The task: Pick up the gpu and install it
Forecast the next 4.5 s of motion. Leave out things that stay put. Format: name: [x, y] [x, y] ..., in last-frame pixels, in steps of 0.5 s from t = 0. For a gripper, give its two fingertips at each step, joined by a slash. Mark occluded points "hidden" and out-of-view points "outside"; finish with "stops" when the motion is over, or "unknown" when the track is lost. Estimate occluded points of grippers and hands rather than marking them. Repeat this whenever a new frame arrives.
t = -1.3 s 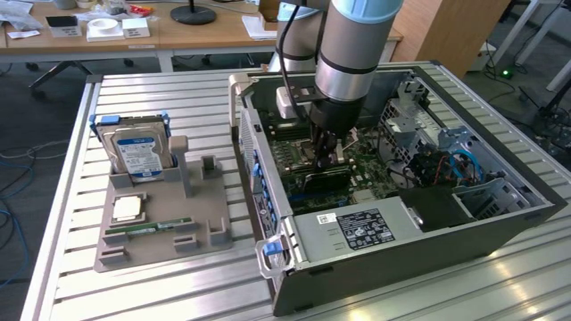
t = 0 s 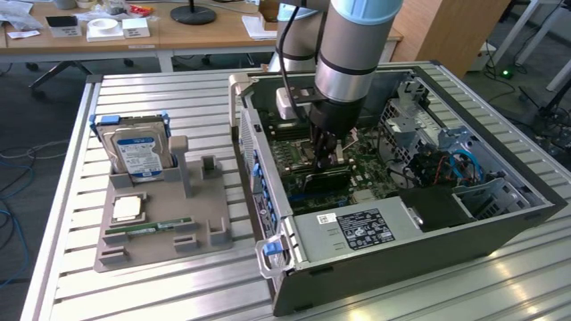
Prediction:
gripper: [317, 171]/[317, 172] [317, 172]/[317, 172] [317, 172]/[317, 172] [317, 172]/[317, 172] [317, 172]/[317, 172] [317, 170]/[317, 171] [319, 165]/[319, 166] [320, 161]/[320, 161] [321, 156]/[321, 156] [323, 151]/[323, 152]

